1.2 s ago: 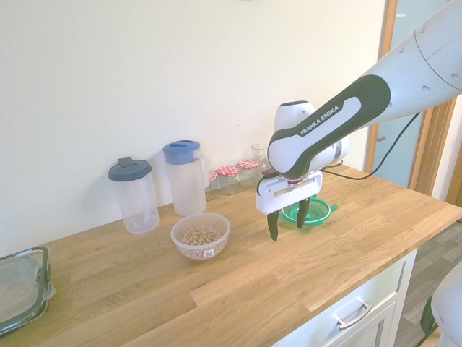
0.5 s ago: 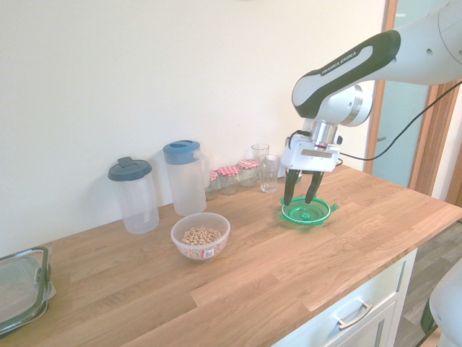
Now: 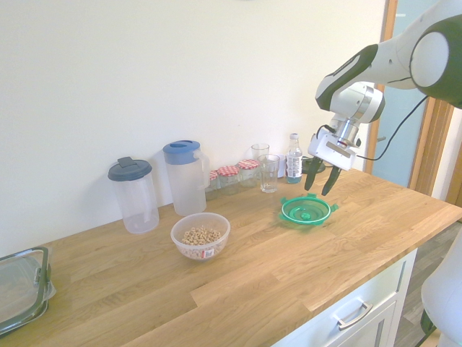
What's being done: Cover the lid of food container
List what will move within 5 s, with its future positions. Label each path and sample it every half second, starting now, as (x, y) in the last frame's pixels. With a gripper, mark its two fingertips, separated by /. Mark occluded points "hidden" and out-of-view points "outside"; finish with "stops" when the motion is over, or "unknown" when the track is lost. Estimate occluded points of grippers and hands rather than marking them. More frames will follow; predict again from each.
green container lid: (306, 211) (306, 211) (306, 211) (306, 211) (305, 212) (302, 213) (299, 211) (296, 192) (290, 159) (285, 154) (278, 151)
robot gripper: (307, 190)/(323, 195) (309, 195)/(325, 201) (305, 200)/(320, 207) (303, 201)/(319, 208) (305, 205)/(320, 208) (308, 209)/(317, 209) (308, 208)/(312, 209) (305, 188)/(310, 188) (299, 150)/(304, 147) (290, 141)/(294, 135) (278, 135)/(280, 128)

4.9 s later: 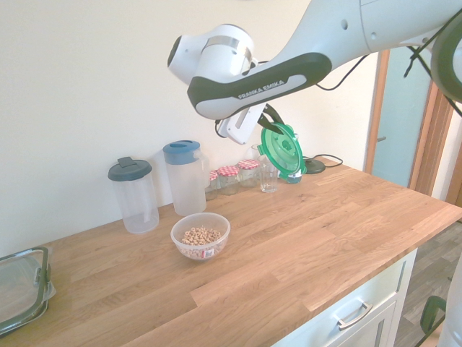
green container lid: (281, 150) (261, 163) (236, 180) (219, 192) (211, 201) (207, 208) (204, 214) (199, 221) (196, 225) stops
robot gripper: (282, 134)/(285, 127) (258, 149)/(260, 142) (229, 172)/(230, 165) (208, 184)/(209, 178) (199, 192)/(200, 186) (194, 199)/(196, 193) (190, 207)/(192, 200) (185, 216)/(186, 208) (181, 225)/(184, 210) (174, 224)/(185, 206) (168, 224)/(185, 202)

